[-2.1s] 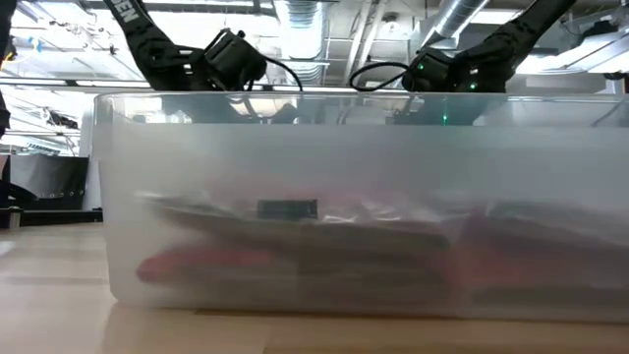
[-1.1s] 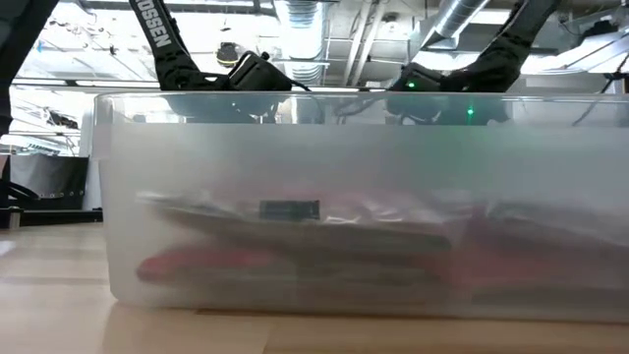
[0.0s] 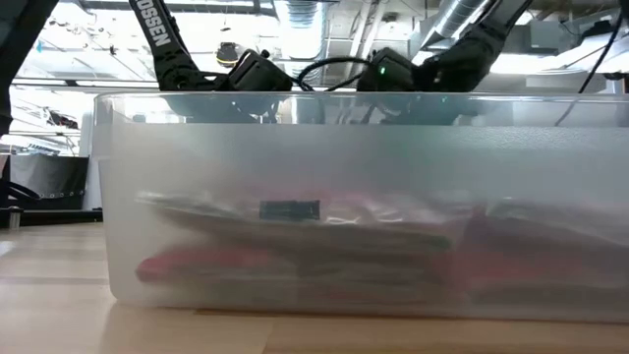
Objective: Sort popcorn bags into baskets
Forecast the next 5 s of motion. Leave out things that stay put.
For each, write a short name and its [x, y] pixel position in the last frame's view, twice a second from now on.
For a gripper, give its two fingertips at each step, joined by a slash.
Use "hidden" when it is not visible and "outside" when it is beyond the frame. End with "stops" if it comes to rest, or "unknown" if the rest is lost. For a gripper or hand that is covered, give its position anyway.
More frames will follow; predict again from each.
red wrapped popcorn bag: hidden hidden [397, 63] [518, 83] [541, 132] [548, 187] [545, 146] [555, 206] stops
popcorn bag with black mark: [303, 224] [303, 224] [303, 224] [303, 224] [309, 228] [317, 233] [324, 232] stops
left gripper: [297, 199]/[307, 194] [310, 129]/[317, 121] [364, 81]/[367, 67] [444, 117]/[448, 95] [460, 157]/[471, 134] [462, 202]/[482, 177] [408, 162]/[447, 126] [382, 66]/[430, 8] [355, 113]/[398, 70] [327, 160]/[365, 132] [300, 206]/[332, 195]
right gripper: [359, 189]/[371, 192] [396, 115]/[439, 119] [447, 77]/[505, 62] [459, 47]/[514, 49] [484, 84]/[525, 83] [511, 133]/[536, 128] [457, 83]/[521, 67] [460, 103]/[527, 77] [452, 138]/[508, 122] [445, 172]/[490, 167] [437, 206]/[472, 211]

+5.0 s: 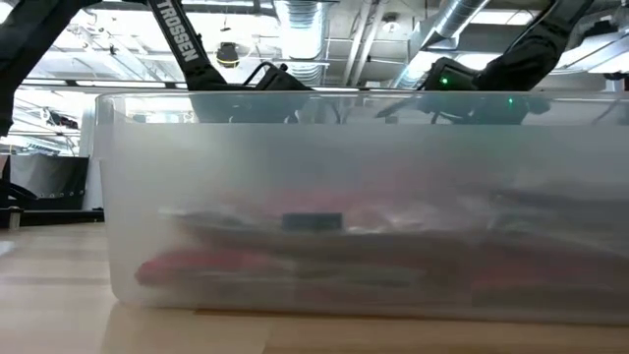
red wrapped popcorn bag: hidden hidden hidden [339, 73] [313, 58] [299, 93] [309, 140] [331, 174] [329, 185] stops
left gripper: [300, 206]/[332, 195] [304, 205]/[327, 196] [309, 202]/[322, 195] [333, 103]/[336, 91] [308, 81]/[312, 65] [300, 111]/[318, 91] [296, 143]/[344, 104] [270, 146]/[347, 83] [247, 131]/[315, 79] [264, 139]/[320, 108] [274, 153]/[321, 134]
right gripper: [437, 206]/[472, 211] [397, 205]/[410, 208] [384, 183]/[396, 185] [415, 135]/[464, 130] [430, 121]/[485, 116] [436, 118]/[486, 115] [438, 117]/[486, 115] [447, 121]/[492, 117] [457, 144]/[497, 139] [450, 185]/[486, 187] [440, 196]/[466, 200]

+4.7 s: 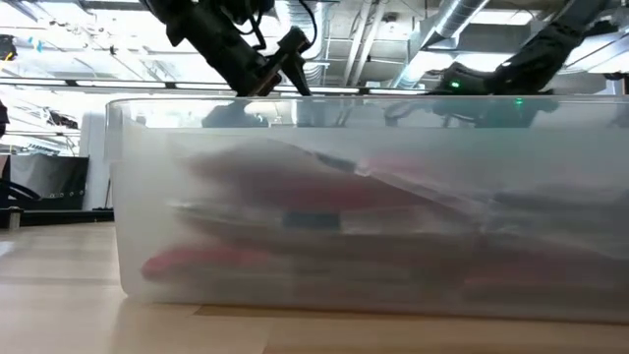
left gripper: [270, 143]/[322, 120] [276, 159]/[321, 143] [286, 178]/[323, 167] [291, 184]/[324, 174] [299, 185]/[317, 177] [304, 170]/[314, 163] [309, 133]/[317, 124] [315, 86]/[321, 75] [322, 40]/[325, 26] [318, 65]/[324, 51] [309, 138]/[321, 123]
right gripper: [447, 202]/[482, 206] [435, 192]/[456, 196] [418, 191]/[429, 194] [393, 188]/[403, 191] [376, 184]/[388, 187] [377, 158]/[408, 162] [398, 132]/[442, 133] [425, 114]/[475, 109] [453, 96]/[508, 84] [456, 97]/[511, 87] [443, 112]/[493, 106]

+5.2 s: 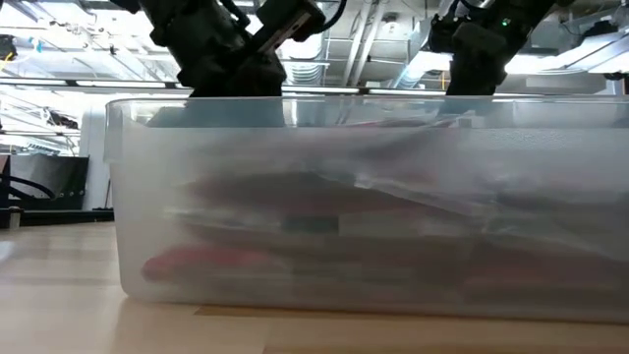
left gripper: [305, 167]/[319, 152] [293, 150]/[325, 129] [280, 133]/[331, 106] [264, 74]/[314, 61] [241, 0]/[275, 14] [236, 8]/[265, 15] [261, 28]/[276, 16] [270, 106]/[302, 82] [287, 150]/[329, 133] [286, 164]/[329, 149] [289, 172]/[331, 158]
right gripper: [437, 118]/[486, 114] [430, 116]/[477, 113] [422, 114]/[468, 111] [389, 113]/[432, 115] [369, 133]/[408, 141] [429, 165]/[464, 170] [493, 171]/[532, 176] [509, 190]/[547, 195] [454, 178]/[488, 183] [421, 162]/[449, 167] [413, 160]/[433, 164]

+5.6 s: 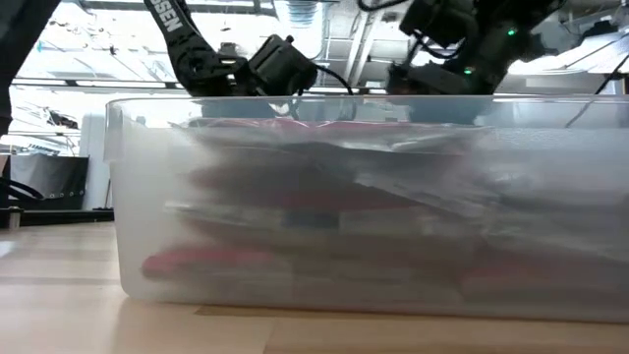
red wrapped popcorn bag: hidden hidden hidden [379, 72] [412, 48] [479, 36] [529, 57] [529, 69] [546, 71] [553, 74] [557, 95]
left gripper: [293, 182]/[332, 169] [301, 184]/[327, 174] [309, 186]/[321, 178] [351, 117]/[355, 106] [403, 44]/[405, 30] [466, 29]/[470, 12] [520, 53]/[524, 33] [508, 68]/[517, 48] [549, 40]/[555, 22] [544, 25]/[553, 7] outside
right gripper: [403, 157]/[415, 161] [401, 166]/[413, 170] [398, 175]/[411, 179] [429, 118]/[487, 118] [470, 84]/[542, 83] [486, 75]/[560, 79] outside outside outside outside outside

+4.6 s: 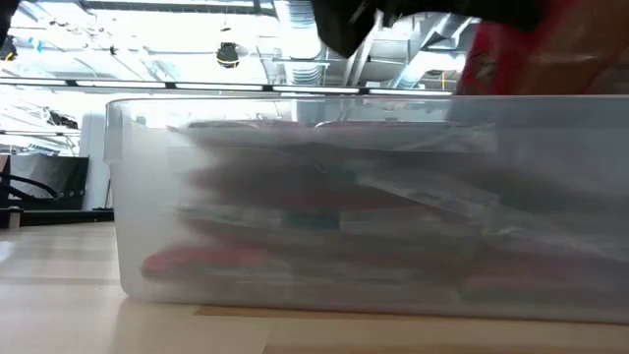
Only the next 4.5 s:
red wrapped popcorn bag: [554, 75] [558, 100] [561, 125] [564, 149] stops
left gripper: [541, 23]/[550, 5] outside outside outside outside [90, 64]/[98, 39] [87, 91]/[96, 57] [84, 113]/[94, 71] stops
right gripper: outside outside outside outside [568, 37]/[582, 29] [503, 85]/[526, 90] [497, 92]/[520, 97] [491, 97]/[516, 102] stops

